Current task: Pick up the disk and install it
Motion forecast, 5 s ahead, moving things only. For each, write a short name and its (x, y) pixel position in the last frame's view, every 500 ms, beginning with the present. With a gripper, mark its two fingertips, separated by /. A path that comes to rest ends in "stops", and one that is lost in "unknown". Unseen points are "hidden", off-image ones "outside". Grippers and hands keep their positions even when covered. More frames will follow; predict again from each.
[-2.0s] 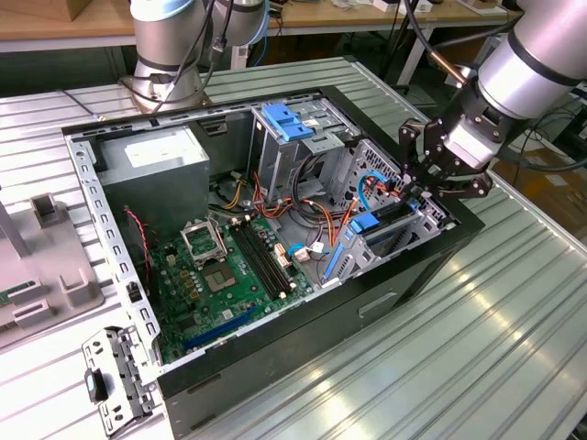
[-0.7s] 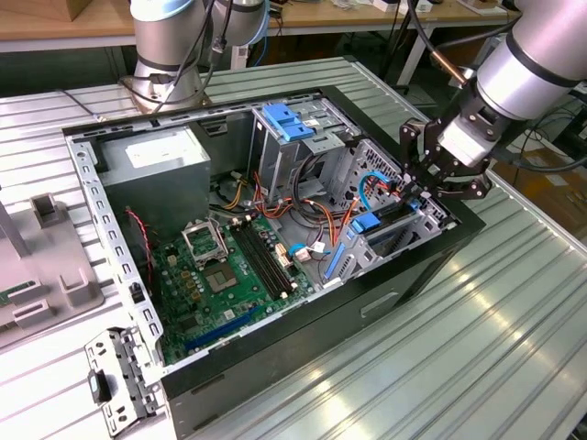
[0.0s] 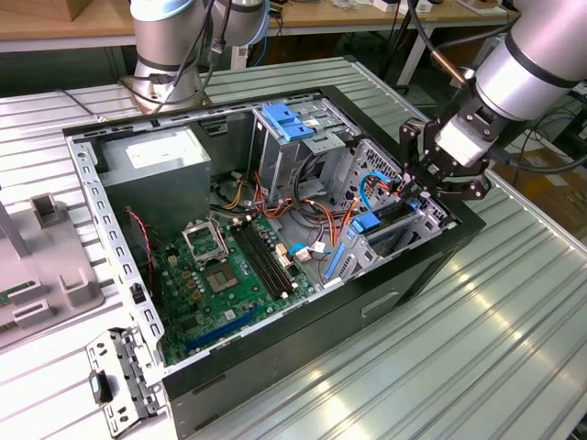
gripper: (408, 195)/(412, 198) (407, 193)/(411, 197) (402, 194)/(405, 197) stops

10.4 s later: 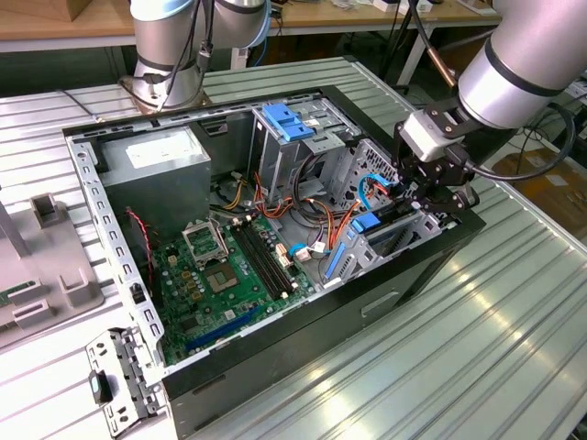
gripper: (399, 197)/(405, 205) (398, 195)/(407, 207) (400, 191)/(409, 203) (401, 186)/(410, 199) (403, 188)/(407, 195) (404, 192)/(404, 193) (402, 194)/(403, 194) (401, 195)/(402, 196) (400, 197)/(400, 197) (402, 194)/(402, 194) (404, 190)/(404, 190)

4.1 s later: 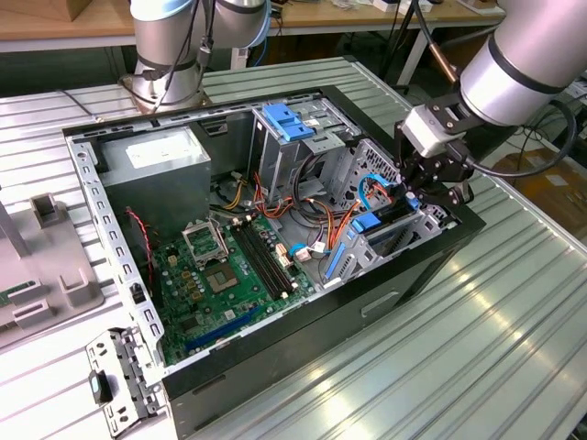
gripper: (400, 197)/(400, 197) (402, 193)/(403, 193) (405, 188)/(405, 189) (407, 183)/(407, 184) (410, 177)/(410, 177) (415, 166)/(415, 166) (419, 155)/(419, 156) (420, 153)/(420, 153) (420, 153)/(420, 153) (422, 152)/(422, 153) (424, 156)/(424, 156)

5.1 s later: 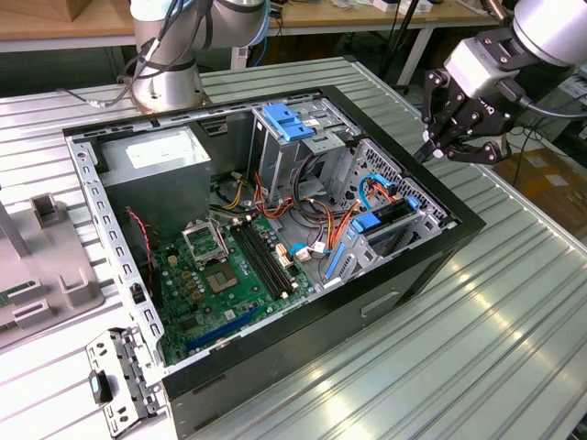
gripper: (424, 157)/(424, 157) (427, 160)/(427, 161) (427, 160)/(427, 161) (427, 161)/(427, 161) (423, 164)/(423, 164) (430, 174)/(431, 174) (431, 175)/(431, 175) (427, 171)/(434, 179) (425, 167)/(438, 183) stops

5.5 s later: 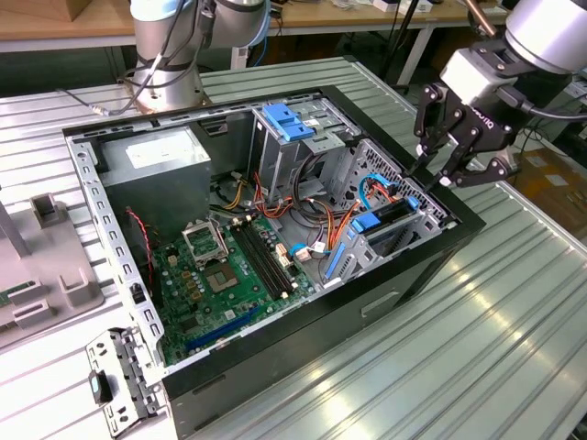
gripper: (418, 170)/(431, 187) (416, 172)/(429, 188) (414, 173)/(427, 189) (412, 174)/(425, 191) (412, 175)/(425, 191) (408, 175)/(421, 192) (403, 178)/(415, 194) (400, 181)/(412, 197) (398, 184)/(410, 200) (396, 185)/(408, 201) (392, 183)/(404, 199)

